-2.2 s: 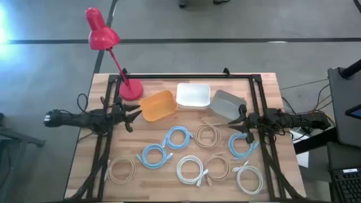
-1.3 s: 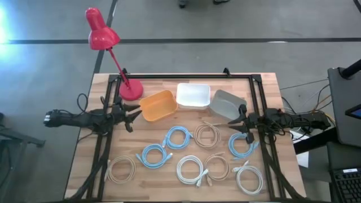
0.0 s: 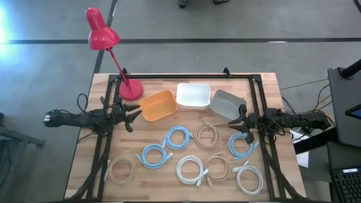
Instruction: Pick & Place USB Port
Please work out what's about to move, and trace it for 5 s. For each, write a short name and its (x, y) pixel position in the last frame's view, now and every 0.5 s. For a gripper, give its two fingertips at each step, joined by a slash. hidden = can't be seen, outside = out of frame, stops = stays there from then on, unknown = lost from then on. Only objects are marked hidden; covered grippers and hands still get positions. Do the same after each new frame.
robot's left gripper: (140, 107)/(142, 111) (140, 107)/(142, 111) (140, 107)/(142, 111) (140, 107)/(142, 111) (140, 106)/(142, 111) (138, 105)/(140, 109) (143, 103)/(145, 111) (155, 119)/(155, 129) (143, 139)/(143, 149) (126, 149)/(126, 159) (125, 155)/(125, 164)
robot's right gripper: (228, 127)/(228, 124) (228, 127)/(228, 124) (228, 127)/(228, 124) (229, 126)/(228, 123) (232, 117)/(232, 115) (229, 116)/(229, 110) (223, 111)/(225, 104) (215, 109)/(216, 103) (202, 112)/(204, 105) (192, 113)/(194, 107) (186, 115)/(188, 109)

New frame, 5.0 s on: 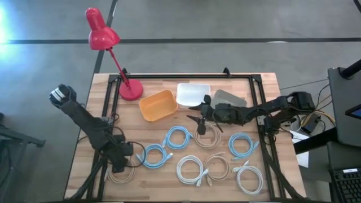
coiled beige USB cable: (121, 170) (121, 169) (122, 165) (126, 148) (142, 126) (154, 102) (155, 100) (155, 101) (153, 101) stops
robot's left gripper: (125, 155)/(125, 164) (123, 153)/(123, 160) (123, 158)/(123, 159) (126, 139)/(126, 140) (137, 113)/(138, 114) (144, 93)/(145, 94) (146, 92)/(147, 92) (146, 96)/(147, 97) (144, 96)/(145, 97) stops

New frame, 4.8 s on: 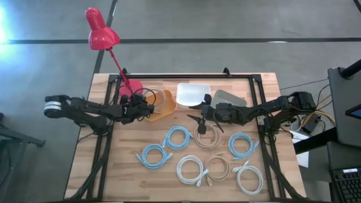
coiled beige USB cable: (207, 135) (207, 135) (207, 135) (207, 135) (207, 135) (207, 135) (207, 135) (206, 135) (199, 126) (193, 112) (190, 105)
robot's left gripper: (142, 95)/(145, 96) (146, 91)/(150, 94) (163, 100)/(165, 105) (164, 101)/(165, 106) (164, 101)/(165, 106) (163, 101)/(165, 106) (163, 101)/(165, 106) (163, 101)/(165, 106) (167, 112)/(168, 116) (172, 114)/(173, 118) (176, 112)/(175, 116)
robot's right gripper: (187, 114)/(188, 108) (187, 115)/(189, 108) (189, 118)/(191, 112) (194, 131)/(195, 126) (201, 141)/(203, 137) (202, 148)/(203, 143) (202, 149)/(203, 145) (201, 149)/(201, 148) (196, 138)/(196, 137) (189, 120)/(189, 120) (185, 118)/(186, 117)

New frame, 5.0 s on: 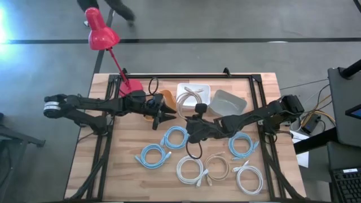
coiled beige USB cable: (190, 104) (189, 103) (190, 100) (190, 100) (190, 99) (191, 100) (185, 96) (168, 98) (162, 100) (159, 102) (156, 104)
robot's left gripper: (176, 111)/(176, 116) (176, 110)/(176, 114) (175, 105)/(176, 109) (179, 106)/(179, 111) (181, 104)/(181, 109) (181, 107)/(181, 107) (177, 102)/(177, 102) (160, 100)/(160, 100) (153, 107)/(153, 107) (152, 108)/(152, 108) (149, 109)/(149, 109)

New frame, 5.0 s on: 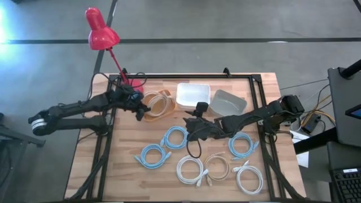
coiled beige USB cable: (217, 168) (217, 168) (217, 168) (217, 168) (217, 168) (217, 168) (216, 165) (215, 161) (206, 140) (197, 121) (192, 116)
coiled white USB cable: (191, 170) (191, 170) (191, 170) (191, 170) (191, 170) (191, 170) (188, 169) (183, 168) stops
robot's left gripper: (150, 108)/(150, 108) (145, 104)/(147, 107) (138, 99)/(141, 103) (142, 87)/(145, 93) (148, 82)/(151, 89) (148, 82)/(152, 89) (150, 85)/(153, 91) (154, 90)/(157, 95) (166, 104)/(166, 109) (177, 112)/(177, 117) (181, 112)/(182, 117)
robot's right gripper: (184, 117)/(186, 111) (184, 117)/(186, 111) (183, 121)/(184, 115) (189, 136)/(190, 130) (204, 161)/(204, 155) (209, 164)/(209, 158) (210, 159)/(209, 153) (211, 154)/(211, 152) (205, 126)/(205, 124) (198, 111)/(198, 109) (193, 105)/(193, 104)

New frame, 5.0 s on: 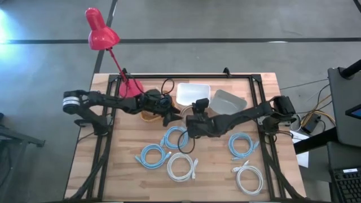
coiled beige USB cable: (192, 116) (191, 115) (186, 113) (176, 111) (165, 108) (160, 106) stops
robot's left gripper: (181, 112)/(182, 117) (183, 110)/(184, 115) (183, 112)/(183, 113) (172, 105)/(173, 106) (161, 104)/(161, 105) (157, 103)/(158, 104) (154, 105)/(155, 107) (151, 101)/(153, 104) (148, 92)/(150, 96) (148, 94)/(149, 98) (149, 97)/(150, 100)
robot's right gripper: (193, 105)/(193, 104) (190, 105)/(190, 103) (188, 108)/(189, 103) (186, 114)/(188, 108) (187, 113)/(188, 108) (187, 113)/(188, 108) (187, 113)/(188, 108) (187, 113)/(188, 108) (184, 118)/(186, 113) (182, 128)/(183, 124) (181, 133)/(183, 127)

